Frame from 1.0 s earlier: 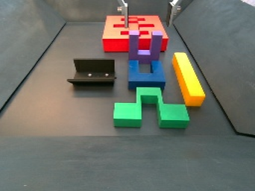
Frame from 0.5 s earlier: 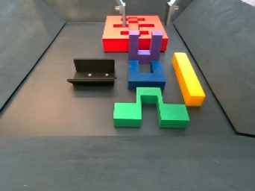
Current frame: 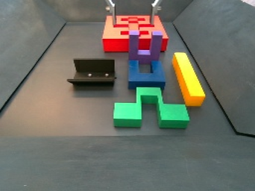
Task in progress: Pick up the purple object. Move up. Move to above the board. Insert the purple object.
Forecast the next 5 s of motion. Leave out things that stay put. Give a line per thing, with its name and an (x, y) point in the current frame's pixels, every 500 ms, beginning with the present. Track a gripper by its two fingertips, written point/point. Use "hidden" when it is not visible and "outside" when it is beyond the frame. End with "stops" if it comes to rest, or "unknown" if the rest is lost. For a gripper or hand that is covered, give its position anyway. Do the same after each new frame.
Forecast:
purple U-shaped block: (145, 47) (145, 47) (145, 47) (145, 47) (145, 47) (145, 47) (145, 46) (146, 46) (148, 47) (151, 27) (154, 0)
gripper: (115, 23)/(149, 23) (113, 21)/(143, 21) (114, 31)/(141, 31) (116, 37)/(142, 37) (117, 42)/(143, 42) (125, 41)/(136, 41) (126, 40)/(138, 40) (128, 41)/(139, 40) (129, 42)/(141, 42) (128, 21)/(141, 21) outside

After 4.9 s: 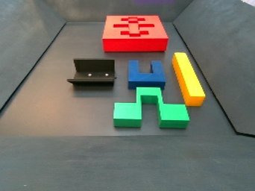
purple U-shaped block: (154, 0) hidden hidden hidden hidden (131, 0) (131, 2) (133, 6) (134, 7) (134, 7) (134, 9)
gripper: outside outside outside outside outside outside outside outside outside stops

